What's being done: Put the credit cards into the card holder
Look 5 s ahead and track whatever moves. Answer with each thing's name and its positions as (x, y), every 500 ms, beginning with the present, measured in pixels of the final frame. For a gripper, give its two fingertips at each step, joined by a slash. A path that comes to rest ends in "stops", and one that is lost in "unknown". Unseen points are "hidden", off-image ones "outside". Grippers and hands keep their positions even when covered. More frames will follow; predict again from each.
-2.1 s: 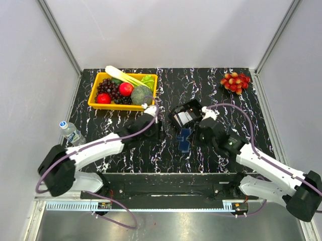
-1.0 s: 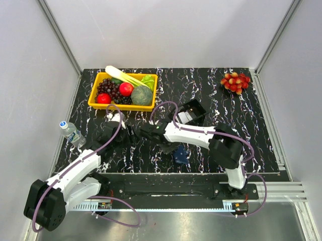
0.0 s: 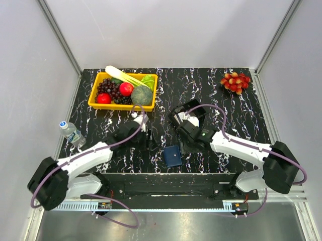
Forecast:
left gripper: (152, 151)/(156, 146) (161, 153)/(164, 149) (162, 154)/(166, 150) stops
right gripper: (187, 153)/(182, 153) (184, 153)/(179, 153) (184, 153)/(179, 153) (183, 153)/(178, 152) (180, 154)/(175, 153) (179, 156)/(174, 156) (177, 156)/(172, 156) (177, 155)/(171, 154) (176, 150)/(172, 150) (178, 153)/(172, 153) (180, 155)/(173, 155)

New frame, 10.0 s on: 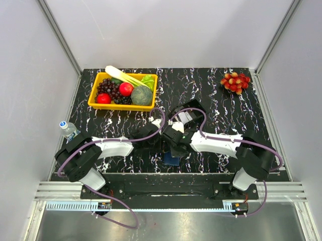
left gripper: (164, 153)/(169, 151) (164, 153)/(168, 151) (164, 153)/(168, 151) (162, 154)/(168, 151) (160, 156)/(167, 152) (158, 162)/(167, 156) stops

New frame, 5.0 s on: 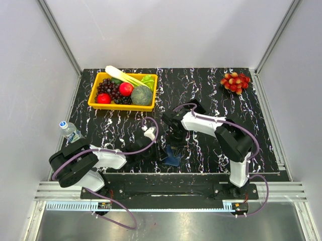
blue card holder: (174, 156) (174, 156) (174, 156) (174, 156) (174, 156) (174, 156) (173, 156) (173, 152) (172, 144) stops
left gripper: (160, 161)/(168, 156) (160, 161)/(168, 156) (160, 161)/(168, 156) (160, 161)/(168, 156) (160, 161)/(168, 156) (160, 162)/(168, 156) (162, 163)/(170, 157) (162, 163)/(172, 157) (162, 161)/(171, 155) (166, 152)/(173, 146) (171, 147)/(177, 143)
right gripper: (181, 152)/(175, 155) (180, 153)/(175, 156) (180, 154)/(174, 155) (180, 154)/(173, 154) (180, 155)/(173, 155) (179, 156)/(171, 155) (179, 154)/(171, 154) (179, 150)/(171, 150) (178, 145)/(171, 144) (182, 142)/(177, 140) (188, 142)/(184, 140)

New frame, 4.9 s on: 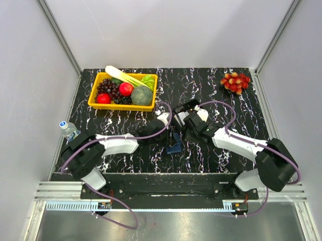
right gripper: (188, 142)/(184, 140) (187, 142)/(183, 140) (186, 142)/(182, 140) (186, 142)/(182, 140) (185, 143)/(182, 141) (185, 144)/(182, 142) (185, 144)/(181, 142) (184, 144)/(180, 142) (183, 143)/(179, 141) (182, 143)/(177, 141) (180, 141)/(176, 139)

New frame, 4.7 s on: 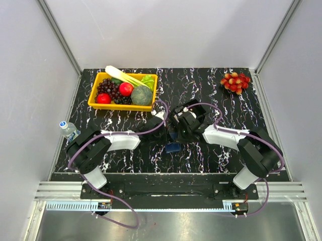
left gripper: (168, 143)/(173, 141) (166, 140)/(171, 137) (166, 138)/(171, 136) stops
right gripper: (181, 143)/(177, 141) (180, 140)/(175, 138) (180, 138)/(176, 136) (180, 138)/(176, 136) (179, 138)/(175, 136) (178, 137)/(173, 135) (177, 138)/(172, 136) (178, 141)/(172, 139) stops

